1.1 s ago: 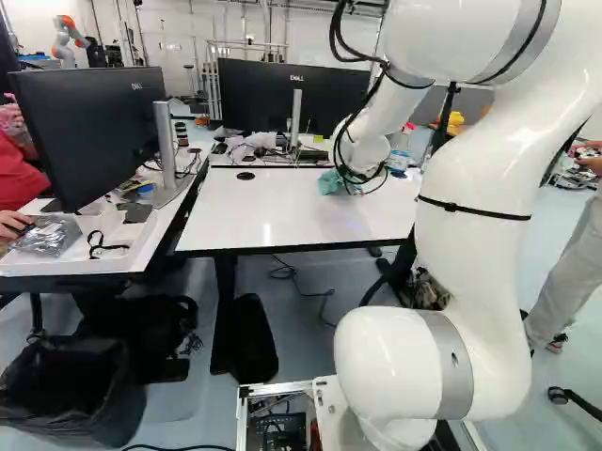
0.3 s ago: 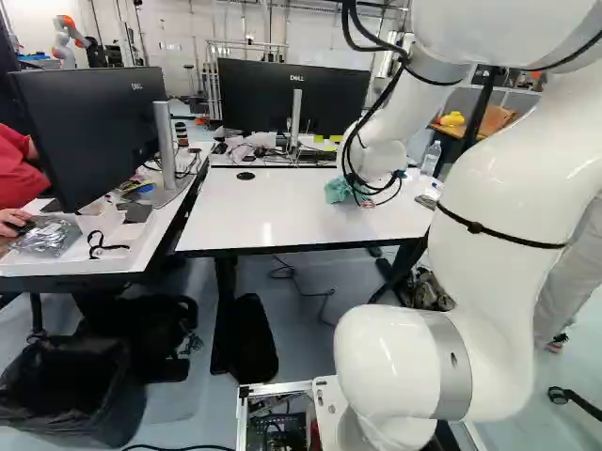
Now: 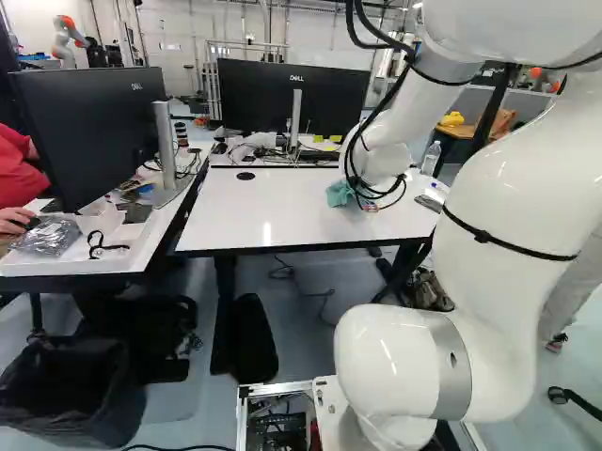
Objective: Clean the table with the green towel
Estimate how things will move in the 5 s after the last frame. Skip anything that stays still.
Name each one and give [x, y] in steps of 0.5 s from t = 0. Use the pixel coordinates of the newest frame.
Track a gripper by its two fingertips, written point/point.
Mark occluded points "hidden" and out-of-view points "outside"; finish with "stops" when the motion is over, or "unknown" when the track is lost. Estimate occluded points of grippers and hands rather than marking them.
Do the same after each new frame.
green towel: [344, 193] [344, 193] [344, 190] [335, 186] [323, 188] [309, 190] [293, 192] [280, 194] [277, 206] [281, 213] [282, 214]
robot's right gripper: [353, 186]/[357, 186] [353, 186]/[357, 186] [350, 178]/[354, 179] [339, 176]/[343, 176] [326, 178]/[330, 178] [312, 179]/[316, 179] [298, 180]/[302, 180] [283, 182]/[287, 181] [272, 184]/[290, 182] [263, 185]/[302, 180] [275, 183]/[314, 180]

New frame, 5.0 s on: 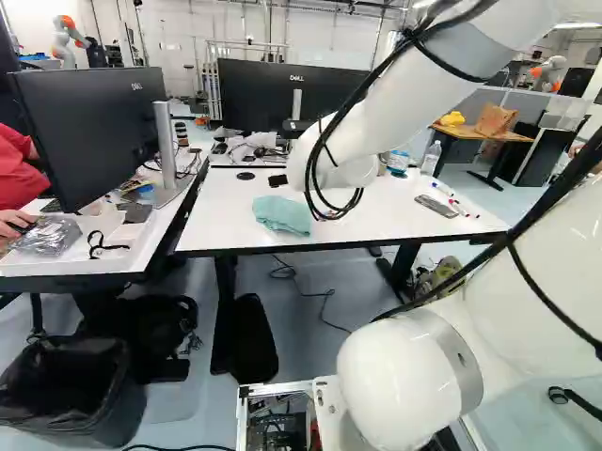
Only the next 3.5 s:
robot's right gripper: [275, 183]/[314, 180] [290, 182]/[329, 180] [305, 182]/[344, 182] [314, 182]/[353, 183] [313, 184]/[352, 185] [312, 189]/[351, 190] [310, 198]/[350, 198] [309, 203]/[349, 203]

